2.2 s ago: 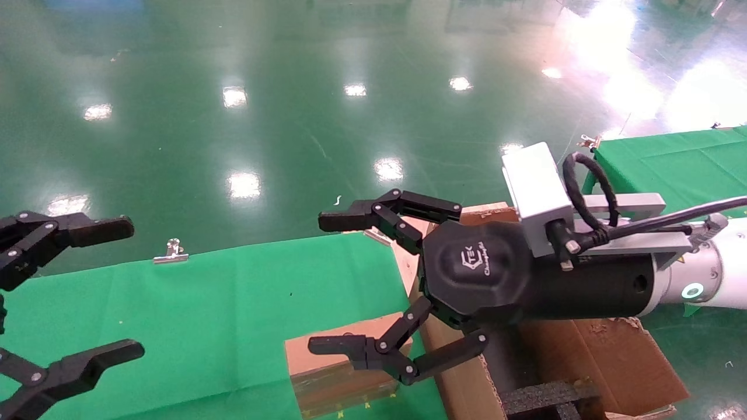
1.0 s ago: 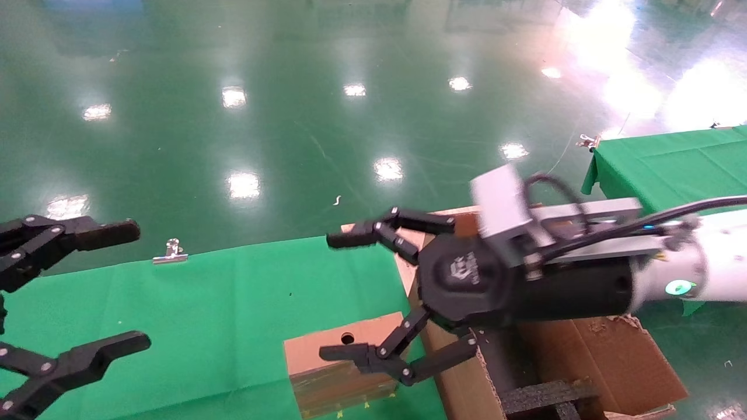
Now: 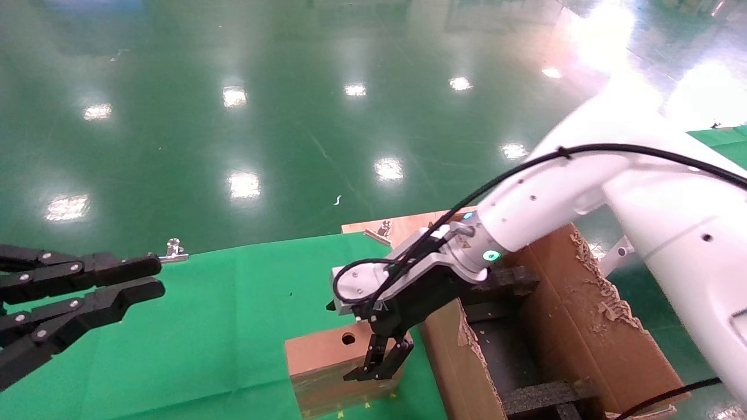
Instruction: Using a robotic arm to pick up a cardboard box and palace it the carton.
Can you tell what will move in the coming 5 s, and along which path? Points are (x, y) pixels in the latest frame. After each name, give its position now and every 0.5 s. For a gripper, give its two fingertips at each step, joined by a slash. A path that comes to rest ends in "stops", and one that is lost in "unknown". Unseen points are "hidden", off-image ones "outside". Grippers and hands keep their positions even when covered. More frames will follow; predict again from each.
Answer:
small brown cardboard box: (348, 364) (348, 364) (348, 364) (348, 364) (344, 328) (352, 256) (397, 160) (517, 174) (571, 240) (580, 259) (584, 265)
robot's left gripper: (67, 315)/(64, 285) (68, 302)/(67, 296) (67, 307)/(66, 292) (62, 328)/(58, 275) (46, 358)/(41, 258) (35, 372)/(31, 252) stops
robot's right gripper: (347, 371)/(333, 315) (363, 373)/(343, 322) (363, 376)/(343, 327) (357, 369)/(343, 334) (348, 347)/(342, 330) (349, 226)/(346, 213) (399, 145)/(398, 131) (522, 163)/(523, 151) (589, 233)/(591, 222) (589, 244)/(590, 233) (591, 247)/(596, 239)

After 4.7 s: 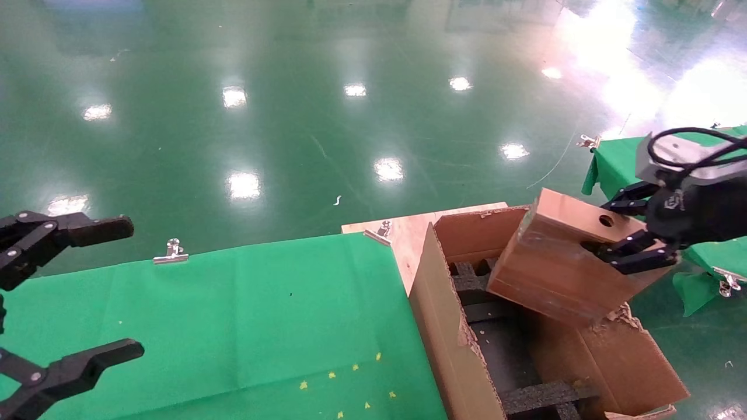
small brown cardboard box: (580, 258) (586, 270) (593, 283) (588, 298) (586, 303) (591, 296) (588, 286) (578, 299) (573, 318) (569, 325) (564, 331)
robot's right gripper: (588, 243)/(590, 233) (596, 253)/(602, 246) (600, 262)/(608, 258) (584, 277)/(592, 274) (585, 276)/(594, 274) (590, 273)/(598, 271) (590, 264)/(598, 262) (579, 278)/(587, 276) (573, 301)/(581, 299) (564, 314)/(571, 312) (555, 328)/(562, 326)

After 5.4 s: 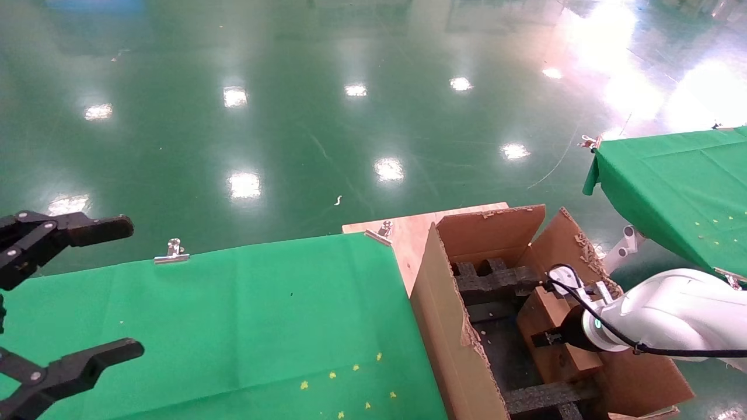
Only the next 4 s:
small brown cardboard box: (560, 336) (557, 335) (547, 339) (542, 343) stops
robot's right gripper: (554, 334)/(561, 331) (547, 327)/(558, 323) (539, 304)/(563, 296) (502, 212)/(538, 201) (460, 121)/(502, 116) (436, 144)/(476, 137) (385, 198)/(420, 179) (339, 248)/(366, 211) (313, 297)/(329, 228)

